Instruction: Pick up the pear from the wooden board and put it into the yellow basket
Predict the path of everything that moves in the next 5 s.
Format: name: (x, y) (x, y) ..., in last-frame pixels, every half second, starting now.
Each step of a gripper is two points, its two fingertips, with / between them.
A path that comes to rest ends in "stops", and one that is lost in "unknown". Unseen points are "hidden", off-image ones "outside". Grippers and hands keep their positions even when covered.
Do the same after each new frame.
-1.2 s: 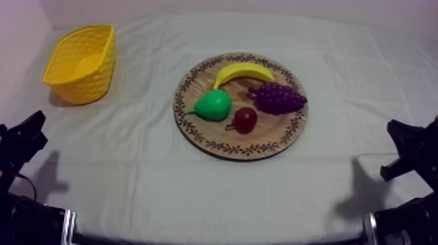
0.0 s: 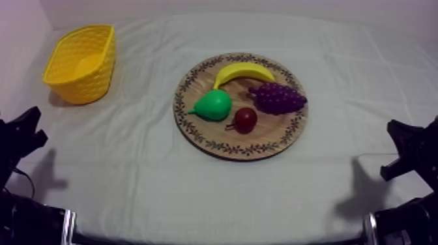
robot's left gripper: (33, 111)/(33, 111) (18, 70)/(18, 70) (21, 4)/(21, 4) outside outside (166, 31)/(166, 31) (186, 47)/(187, 50) (179, 45)/(198, 83) (194, 77)/(212, 115) (200, 91)/(217, 126) (208, 98)/(224, 130)

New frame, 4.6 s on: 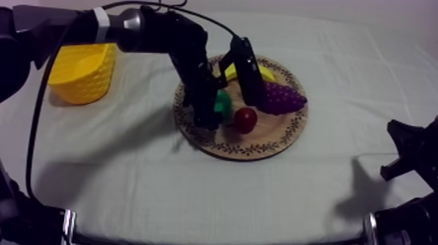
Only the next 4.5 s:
green toy pear: (213, 105) (214, 105) (202, 98) (161, 49) (98, 12) (72, 30) (90, 52) (91, 57) (89, 59) (88, 60)
robot's left gripper: (201, 93)/(218, 128) (208, 98)/(223, 128) (201, 100)/(216, 123) (155, 50)/(178, 69) (80, 0)/(106, 9) (58, 26)/(83, 29) (63, 47)/(95, 51) (53, 38)/(77, 41) (17, 21)/(22, 20) outside

